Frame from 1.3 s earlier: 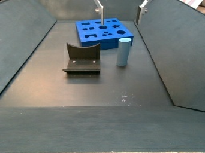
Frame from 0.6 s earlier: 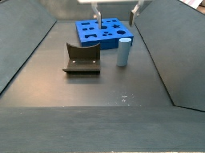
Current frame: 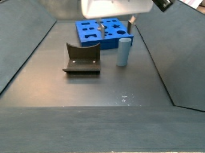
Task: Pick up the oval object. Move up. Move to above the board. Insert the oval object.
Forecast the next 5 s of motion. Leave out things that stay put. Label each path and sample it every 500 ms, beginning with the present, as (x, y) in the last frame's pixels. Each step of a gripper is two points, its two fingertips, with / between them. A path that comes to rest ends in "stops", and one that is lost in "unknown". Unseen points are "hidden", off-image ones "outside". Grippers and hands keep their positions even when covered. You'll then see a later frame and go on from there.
light blue oval peg: (123, 52) (124, 52) (125, 52) (125, 52) (125, 51) (125, 50) (127, 43) hidden hidden hidden hidden
gripper: (105, 38)/(128, 34) (114, 46)/(135, 43) (115, 48)/(136, 45) (121, 51)/(130, 50) (122, 50)/(131, 49) (121, 51)/(130, 49) (122, 42)/(132, 41) (122, 28)/(132, 28) (122, 8)/(133, 8) outside outside

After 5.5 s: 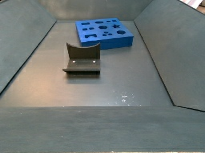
light blue oval peg: hidden hidden hidden hidden (97, 0) (96, 2) (96, 5) (97, 8) (99, 11) (100, 13) (100, 15)
gripper: outside outside outside outside outside outside (92, 1)/(99, 1) (93, 6)/(101, 6) (94, 9)/(102, 9) (96, 10)/(103, 10) (97, 13)/(104, 12)

